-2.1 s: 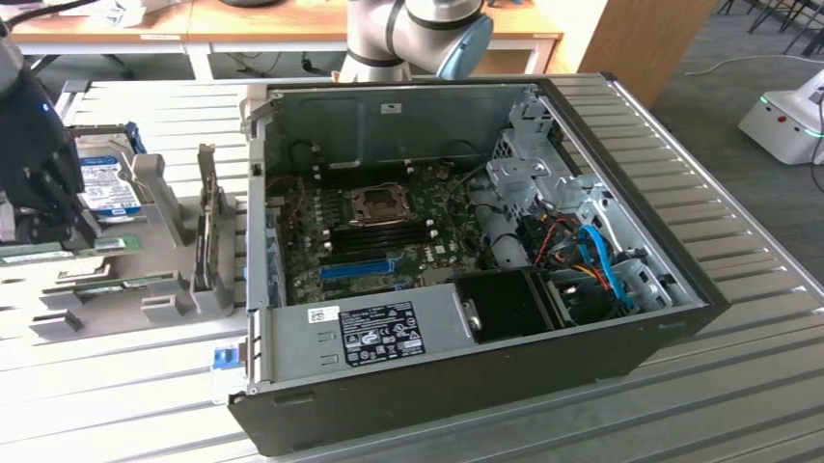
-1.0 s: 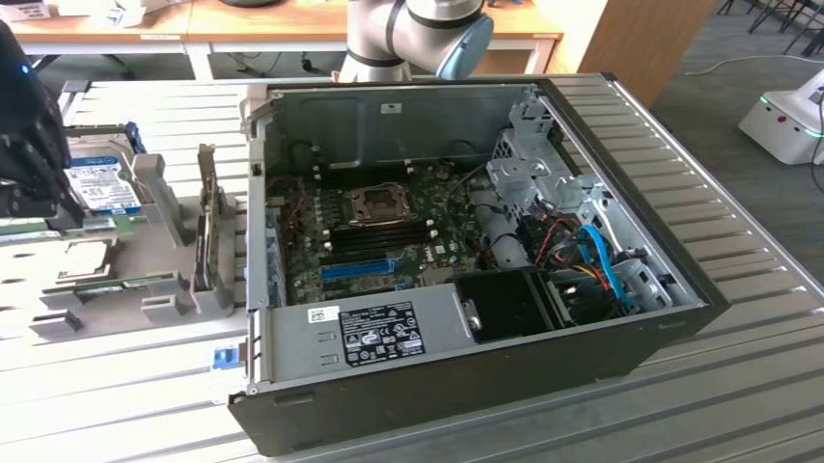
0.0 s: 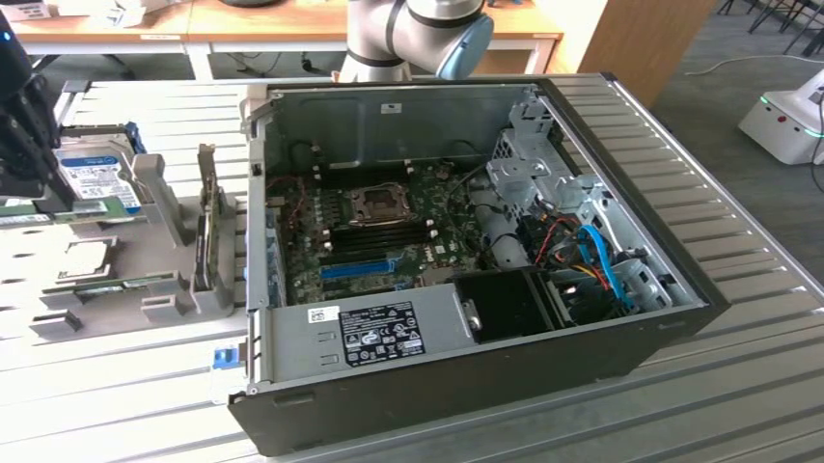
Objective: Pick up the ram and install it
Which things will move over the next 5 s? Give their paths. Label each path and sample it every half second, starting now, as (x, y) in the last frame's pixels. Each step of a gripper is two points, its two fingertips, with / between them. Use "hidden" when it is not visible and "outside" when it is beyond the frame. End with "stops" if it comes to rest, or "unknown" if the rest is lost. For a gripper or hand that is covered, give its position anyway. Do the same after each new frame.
green RAM stick: (40, 213) (37, 210) (37, 208) (41, 207) (51, 206) (66, 205) (78, 205) (81, 205) (82, 203) stops
black robot gripper: (54, 212)/(57, 207) (52, 208)/(54, 203) (52, 206)/(55, 201) (56, 206)/(59, 201) (66, 205)/(69, 200) (82, 203)/(85, 198) (96, 202)/(98, 197) (99, 202)/(102, 197) (100, 200)/(103, 195) stops

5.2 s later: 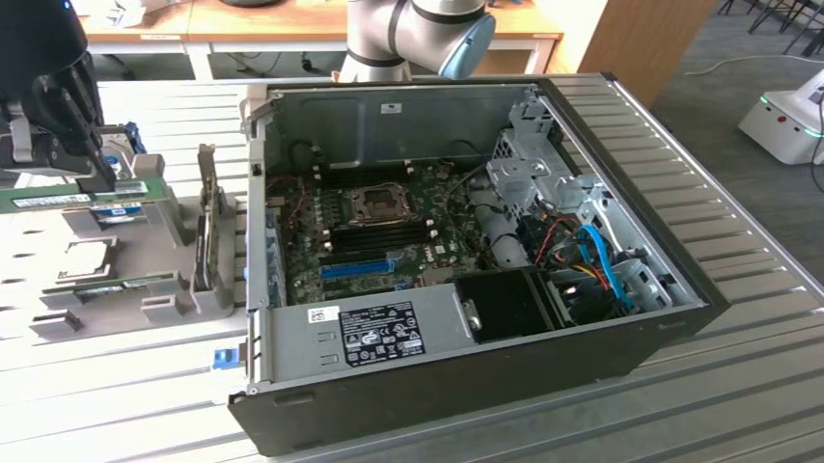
green RAM stick: (79, 195) (82, 195) (89, 195) (103, 194) (116, 193) (130, 192) (144, 191) (160, 190) (177, 188) (193, 186) (208, 185)
black robot gripper: (97, 193)/(99, 188) (99, 192)/(102, 187) (107, 191)/(109, 186) (122, 190)/(124, 185) (138, 189)/(140, 184) (154, 187)/(155, 182) (169, 186)/(171, 181) (185, 186)/(187, 180) (202, 184)/(203, 179) (219, 182)/(221, 177) (234, 182)/(235, 177)

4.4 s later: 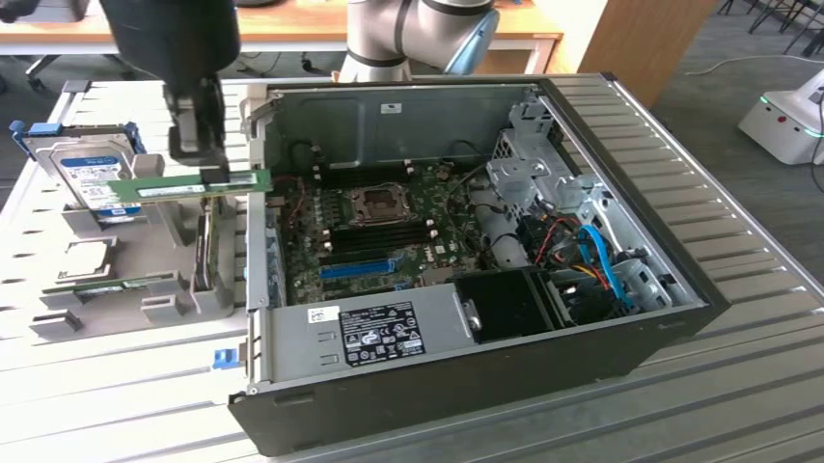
green RAM stick: (191, 186) (205, 185) (220, 184) (237, 183) (253, 181) (270, 179) (287, 177) (302, 176) (318, 175) (333, 174) (348, 173)
black robot gripper: (216, 183)/(218, 177) (231, 182)/(232, 177) (246, 181)/(247, 175) (261, 179)/(263, 174) (278, 178)/(279, 173) (294, 177)/(295, 171) (310, 175)/(312, 170) (326, 174)/(327, 169) (342, 173)/(343, 167) (359, 171)/(359, 166) (375, 170)/(375, 165)

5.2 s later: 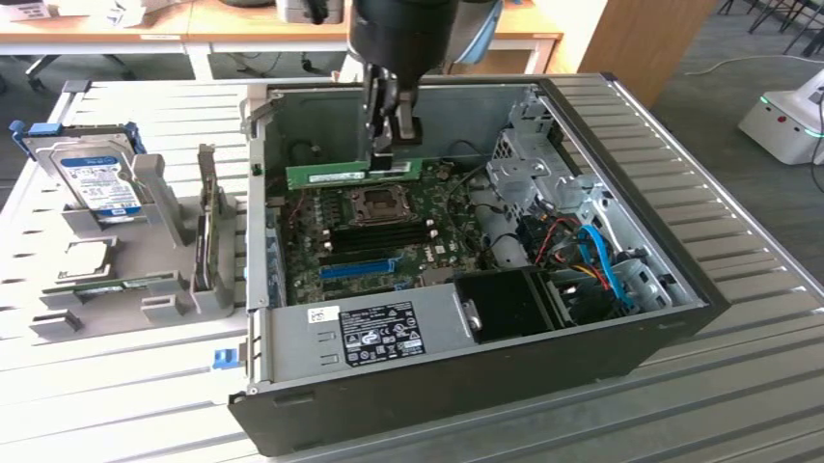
green RAM stick: (354, 172) (363, 172) (372, 171) (371, 168) (370, 165) (369, 161) (369, 158) (370, 158) (372, 160) stops
black robot gripper: (381, 170)/(381, 165) (389, 169)/(389, 164) (398, 168)/(398, 163) (397, 165)/(397, 160) (396, 162)/(396, 157) (394, 159)/(394, 154) (393, 156)/(393, 150) (394, 155)/(394, 150) (396, 157)/(396, 152) stops

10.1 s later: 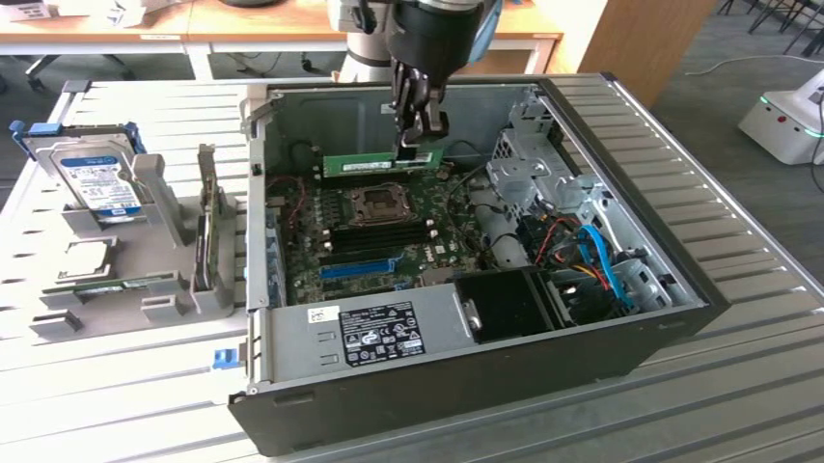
green RAM stick: (382, 163) (382, 167) (382, 172) (381, 176) (381, 180) (381, 184) (380, 187) (380, 191) (380, 195) (380, 199) (380, 204)
black robot gripper: (406, 159)/(406, 154) (405, 164)/(405, 159) (405, 169)/(405, 163) (404, 173)/(404, 168) (404, 177)/(404, 172) (403, 181)/(403, 176) (403, 185)/(403, 180) (402, 189)/(402, 183) (402, 193)/(402, 187) (401, 197)/(401, 192) (400, 202)/(400, 197)

